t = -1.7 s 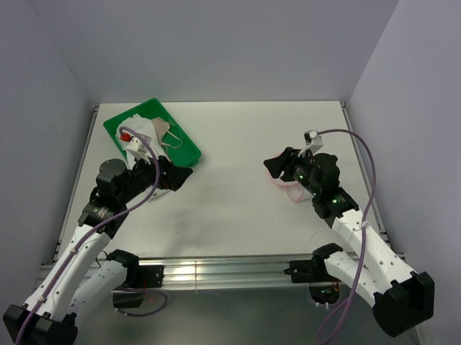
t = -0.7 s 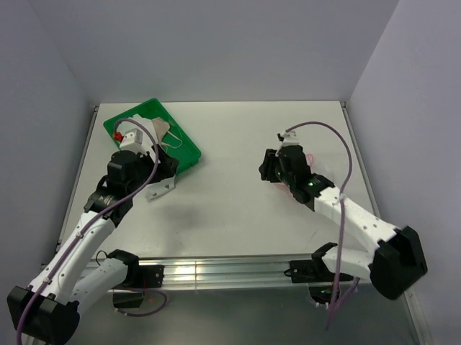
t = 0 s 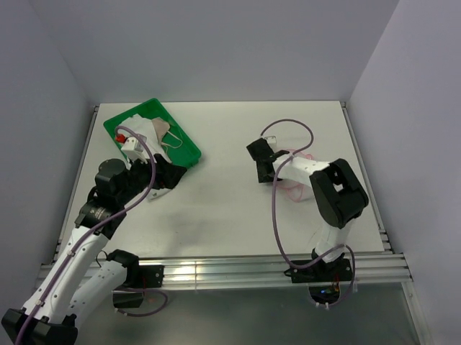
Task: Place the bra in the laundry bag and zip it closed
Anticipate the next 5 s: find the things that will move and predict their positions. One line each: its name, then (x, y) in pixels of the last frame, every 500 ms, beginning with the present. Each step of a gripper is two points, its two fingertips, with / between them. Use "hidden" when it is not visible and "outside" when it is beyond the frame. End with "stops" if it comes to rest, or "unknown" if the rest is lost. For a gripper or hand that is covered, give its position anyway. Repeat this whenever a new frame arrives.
mesh laundry bag with pink trim: (298, 176) (266, 166) (236, 157) (271, 169) (294, 173) (290, 175) (290, 177) (290, 177) (290, 177) (290, 177) (294, 179)
robot's left gripper: (167, 166)/(185, 168) (169, 167)/(186, 170) (174, 168)/(190, 169) (208, 185)/(224, 186) (215, 176)/(231, 178) (220, 179)/(236, 180) (212, 173)/(230, 174) (236, 154)/(254, 155) (267, 161)/(282, 167) (278, 162)/(285, 165) (268, 169)/(268, 169)
robot's right gripper: (267, 179)/(276, 178) (266, 175)/(266, 175) (259, 142)/(259, 142) (307, 168)/(307, 168) (305, 151)/(305, 151) (299, 178)/(312, 187) (298, 154)/(314, 163) (292, 172)/(293, 172) (297, 176)/(298, 176) (299, 175)/(300, 175) (332, 170)/(333, 171)

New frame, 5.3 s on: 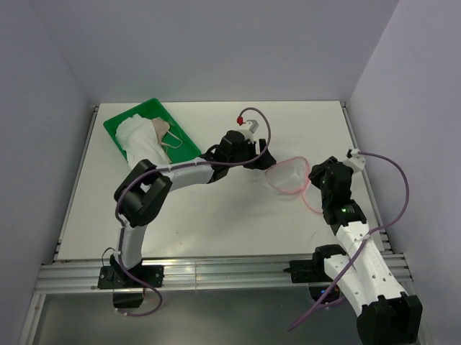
white bra: (146, 155) (146, 155) (146, 155) (146, 155) (148, 157) (173, 167) (214, 181) (219, 193) (219, 193) (219, 193) (222, 197)
robot's left gripper: (260, 159)/(275, 161) (194, 127)/(212, 124) (134, 153)/(149, 143) (137, 147)/(146, 142) (140, 148)/(140, 148) (174, 130)/(174, 130) (211, 155)/(227, 154) (202, 168)/(219, 167) (190, 178)/(206, 176) (189, 176)/(206, 173) (195, 178)/(212, 175)
robot's right gripper: (314, 166)/(319, 170) (263, 163)/(273, 164) (245, 180)/(255, 179) (244, 180)/(254, 178) (245, 179)/(255, 177) (245, 179)/(255, 178) (248, 176)/(260, 175) (240, 189)/(254, 187) (228, 201)/(238, 198) (241, 214)/(241, 214) (232, 214)/(246, 210)

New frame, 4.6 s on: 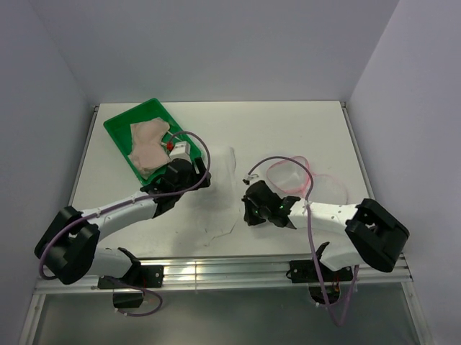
white bra: (219, 193) (224, 199) (228, 205) (231, 209) (231, 209) (230, 203) (223, 189) (215, 185) (215, 183) (232, 169) (229, 172)
robot's left gripper: (192, 177)/(209, 174) (194, 176)/(211, 174) (193, 175)/(210, 172) (206, 174)/(222, 171) (220, 167)/(220, 167) (218, 157)/(218, 157) (218, 152)/(218, 152) (216, 155)/(216, 155) (214, 153)/(214, 153) (202, 154)/(214, 156) (192, 170)/(206, 178)
robot's right gripper: (245, 218)/(245, 218) (227, 209)/(240, 206) (246, 220)/(246, 220) (242, 226)/(253, 222) (241, 222)/(252, 218) (240, 188)/(259, 186) (236, 172)/(253, 171) (228, 168)/(242, 164) (228, 168)/(239, 161) (231, 154)/(231, 154) (232, 154)/(232, 154)

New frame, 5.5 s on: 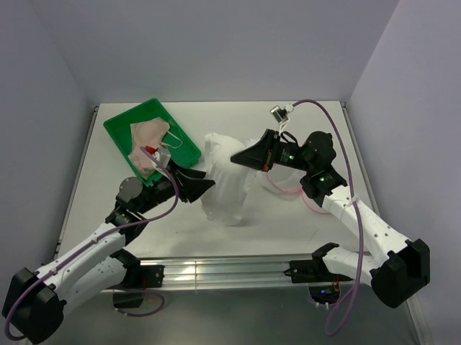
white bra: (228, 177) (225, 180) (227, 203) (226, 195) (223, 206) (215, 205) (216, 201) (227, 190) (278, 158) (316, 154) (311, 160)
robot's left gripper: (208, 174)/(214, 181) (213, 182)/(213, 182) (212, 182)/(212, 182) (216, 175)/(216, 175) (220, 187)/(220, 187) (221, 183)/(221, 183) (221, 183)/(221, 183) (215, 168)/(221, 179) (213, 159)/(222, 160) (255, 156)/(266, 159) (270, 162)/(280, 169)
robot's right gripper: (231, 157)/(231, 157) (233, 153)/(233, 153) (231, 154)/(242, 153) (249, 163)/(261, 146) (229, 207)/(233, 181) (220, 205)/(228, 182) (214, 201)/(225, 181) (234, 180)/(235, 179) (288, 151)/(289, 151) (317, 151)/(318, 151) (314, 157)/(315, 157)

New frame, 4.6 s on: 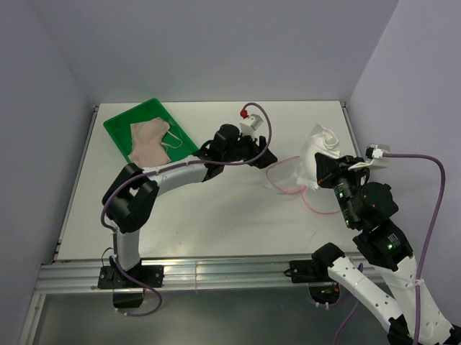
white bra: (318, 155) (309, 162) (299, 168) (297, 167) (299, 166) (296, 169) (291, 170) (286, 169) (278, 176) (275, 181) (272, 182)
mesh laundry bag with pink trim: (300, 181) (299, 182) (296, 183) (292, 184) (290, 183) (289, 183) (288, 183) (286, 183) (282, 184) (278, 188) (278, 190)
robot's left gripper: (266, 154)/(276, 160) (274, 164)/(277, 166) (274, 170)/(274, 170) (270, 161)/(270, 161) (270, 160)/(270, 160) (269, 159)/(269, 159) (269, 160)/(269, 160) (269, 162)/(269, 162) (268, 161)/(268, 161) (268, 159)/(268, 159) (269, 165)/(269, 165)
robot's right gripper: (318, 153)/(319, 153) (311, 160)/(312, 160) (298, 165)/(299, 165) (294, 166)/(295, 166) (301, 164)/(302, 164) (300, 169)/(300, 169) (290, 168)/(291, 168) (282, 166)/(284, 166) (272, 175)/(273, 175) (273, 181)/(273, 181) (265, 177)/(266, 177)

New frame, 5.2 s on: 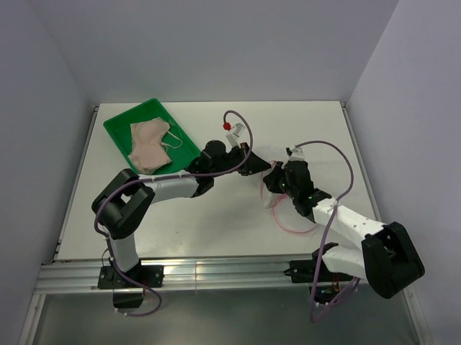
white bra: (270, 181) (269, 175) (267, 173) (266, 170) (267, 171) (268, 168) (270, 155) (261, 160) (266, 161) (274, 161) (277, 163)
mesh laundry bag with pink trim: (278, 190) (280, 185) (278, 179) (276, 175) (277, 175) (279, 172) (287, 152) (275, 159) (276, 161) (283, 161) (286, 166)
robot's left gripper: (270, 166)/(270, 166) (265, 175)/(265, 175) (253, 165)/(253, 165) (252, 158)/(252, 158) (254, 156)/(254, 156) (254, 154)/(254, 154) (251, 149)/(251, 149) (249, 140)/(249, 140) (259, 151)/(259, 151) (261, 158)/(261, 158) (256, 155)/(261, 155)
robot's right gripper: (265, 178)/(266, 178) (272, 165)/(273, 165) (263, 164)/(284, 170) (305, 175)/(320, 187) (316, 191)/(326, 204) (316, 198)/(316, 198) (331, 144)/(331, 144) (322, 156)/(322, 156) (323, 152)/(323, 152) (329, 154)/(329, 154) (326, 162)/(339, 175)

